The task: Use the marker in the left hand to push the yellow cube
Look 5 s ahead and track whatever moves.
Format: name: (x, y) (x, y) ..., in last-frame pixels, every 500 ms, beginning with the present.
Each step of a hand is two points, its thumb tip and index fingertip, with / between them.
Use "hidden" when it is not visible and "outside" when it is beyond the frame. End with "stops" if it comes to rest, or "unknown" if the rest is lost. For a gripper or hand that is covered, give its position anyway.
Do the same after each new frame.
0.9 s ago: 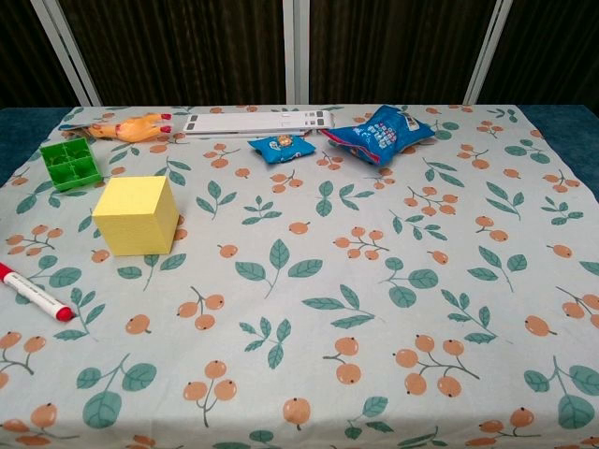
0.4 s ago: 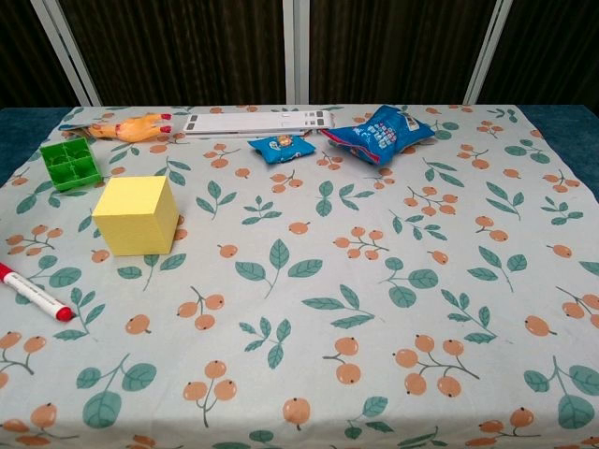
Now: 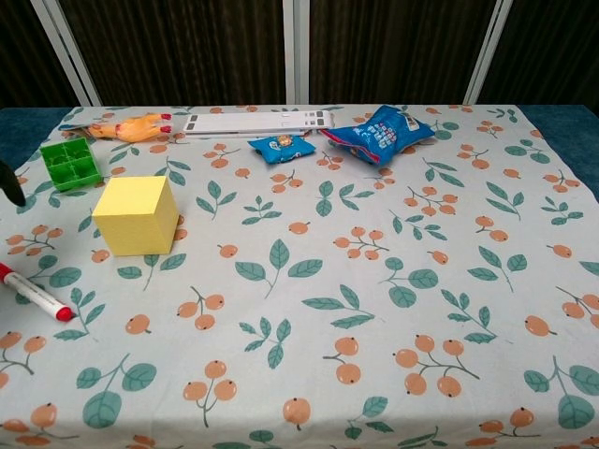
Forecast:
white marker with red cap: (32, 291) (32, 291) (32, 291) (36, 290) (34, 289) (32, 285) (33, 258) (42, 228) (71, 228) (111, 215) (147, 199)
yellow cube: (137, 215) (137, 215) (137, 215) (137, 215) (137, 215) (137, 215) (137, 215) (137, 215) (154, 212) (191, 202) (226, 190)
left robot hand: (0, 253)/(22, 204) (17, 293)/(49, 255) (27, 300)/(44, 275) (33, 297)/(41, 281) (36, 297)/(40, 283) (34, 294)/(36, 279) (32, 269)/(33, 251) (45, 239)/(46, 221) (77, 239)/(78, 223) (117, 225)/(118, 209) (151, 209)/(154, 194)

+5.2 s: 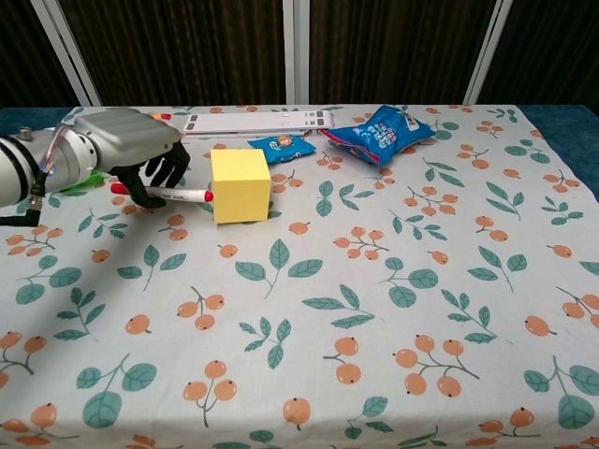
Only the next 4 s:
white marker with red cap: (162, 193) (173, 187) (174, 181) (213, 179) (253, 181) (266, 174) (216, 170) (129, 210) (143, 208)
yellow cube: (241, 185) (258, 180) (264, 181) (292, 181) (330, 180) (343, 174) (334, 181) stops
left robot hand: (165, 203)/(168, 188) (177, 196)/(179, 182) (177, 191)/(180, 177) (215, 189)/(218, 175) (254, 191)/(258, 177) (268, 183)/(271, 169) (219, 181)/(221, 166) (134, 222)/(139, 207) (112, 203)/(140, 160)

